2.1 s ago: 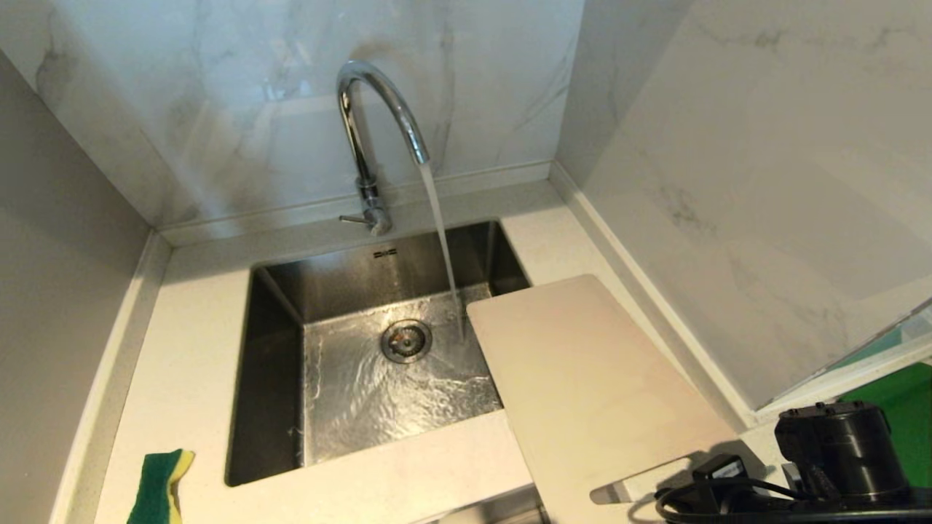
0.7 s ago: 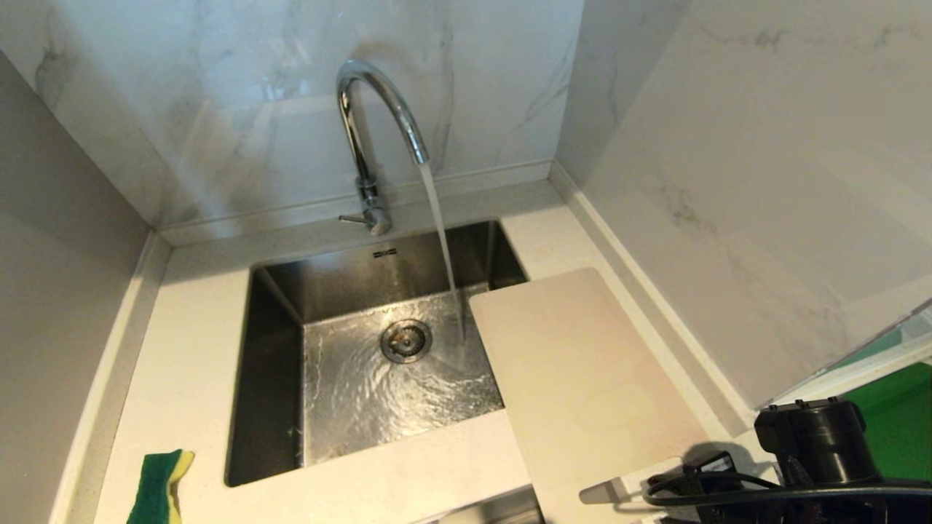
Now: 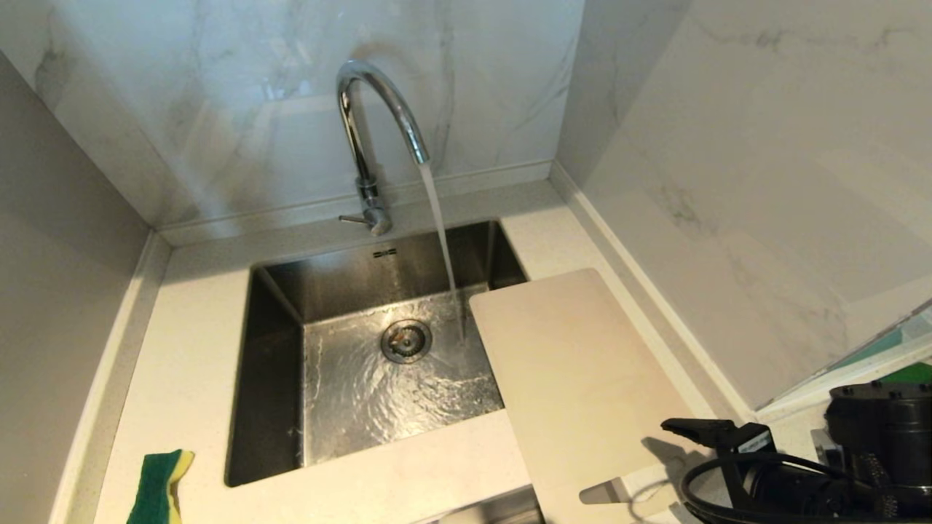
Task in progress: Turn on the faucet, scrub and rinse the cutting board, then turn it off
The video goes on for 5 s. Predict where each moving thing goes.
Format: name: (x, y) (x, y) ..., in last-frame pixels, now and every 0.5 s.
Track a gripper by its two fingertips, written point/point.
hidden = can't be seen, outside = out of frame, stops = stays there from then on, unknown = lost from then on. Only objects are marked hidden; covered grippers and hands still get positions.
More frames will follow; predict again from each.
robot's right gripper: (668, 434)/(695, 511) (744, 399)/(771, 454) (918, 382)/(919, 384) outside outside outside outside outside outside outside outside

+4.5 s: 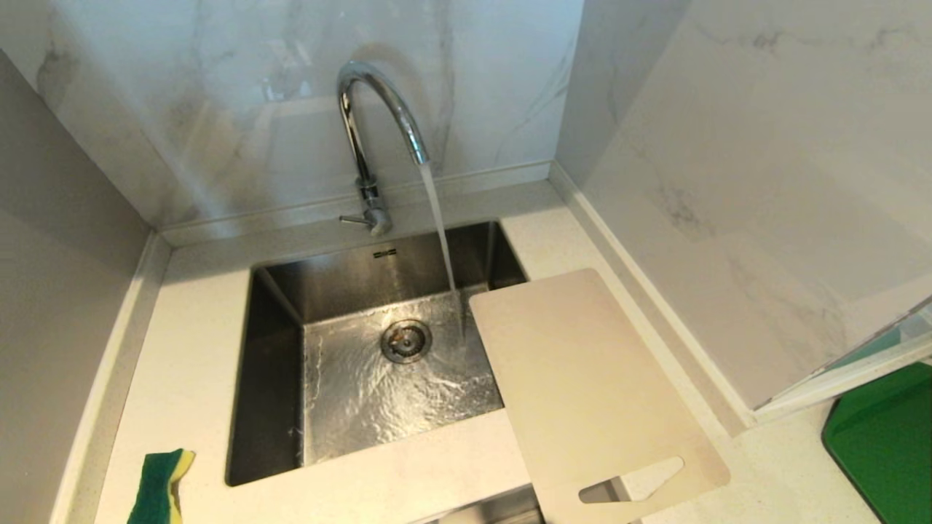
robot's left gripper: outside outside outside outside outside outside outside outside (7, 259)/(9, 259) (10, 257)/(12, 258) (56, 261)/(58, 262)

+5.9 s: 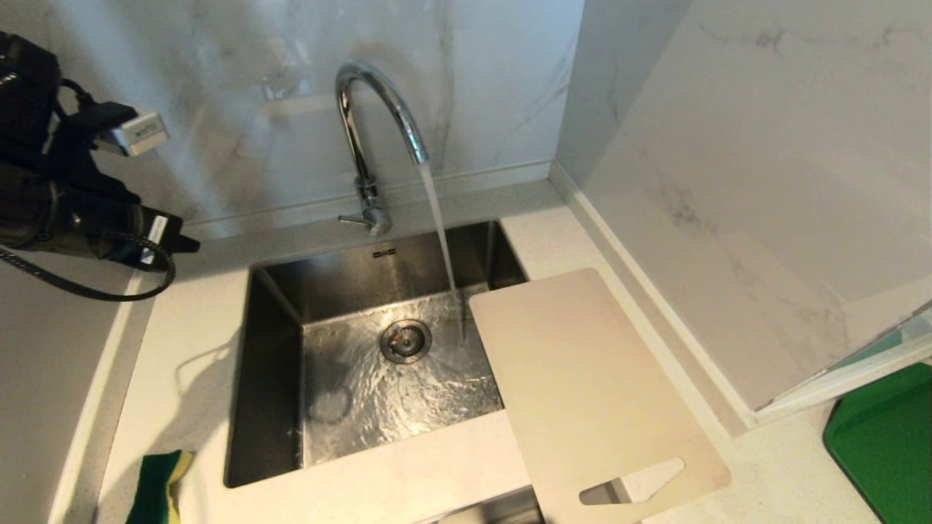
robot's left gripper: (191, 250)/(193, 250) (300, 268)/(301, 268) (342, 243)/(343, 243) (358, 236)/(360, 236) (362, 236)/(363, 236) (364, 231)/(365, 231) (357, 215)/(358, 215) (343, 208)/(344, 208) (339, 205)/(340, 205) (337, 174)/(338, 174) (357, 191)/(358, 191)

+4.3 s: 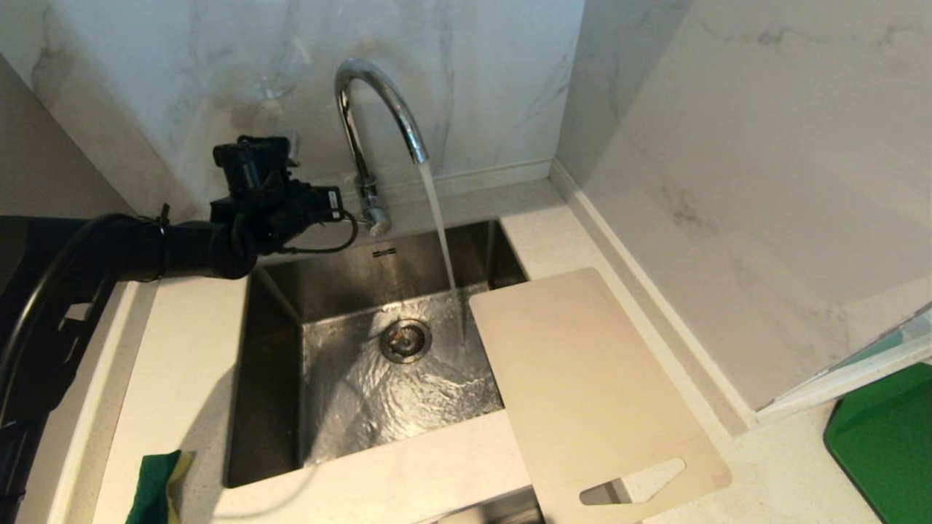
robot's left gripper: (329, 191)/(330, 191) (353, 177)/(354, 177) (365, 203)/(366, 203) (370, 213)/(371, 213) (360, 213)/(361, 213) (357, 216)/(357, 215) (335, 207)/(336, 207) (331, 212)/(331, 212) (341, 223)/(342, 223) (284, 204)/(285, 204) (189, 224)/(191, 224)

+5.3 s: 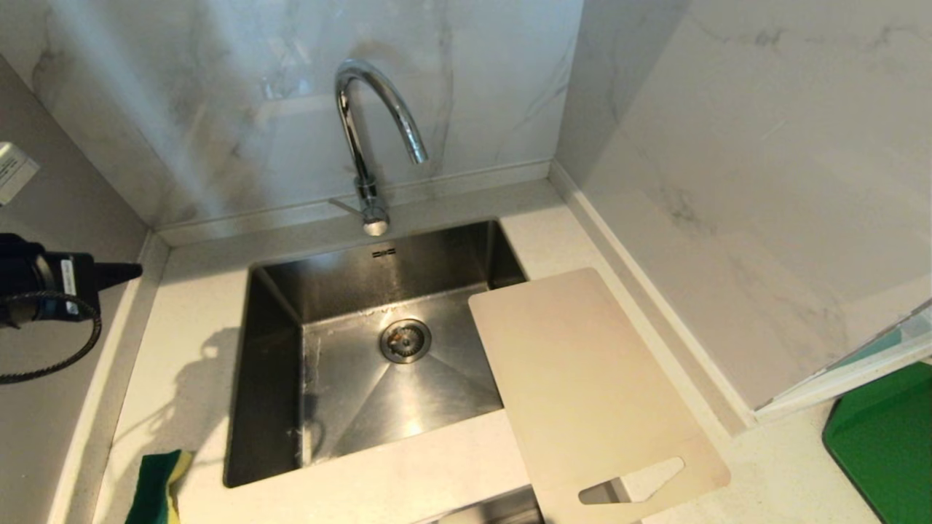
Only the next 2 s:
robot's left gripper: (131, 275)/(132, 275) (47, 379)/(49, 379) outside outside outside

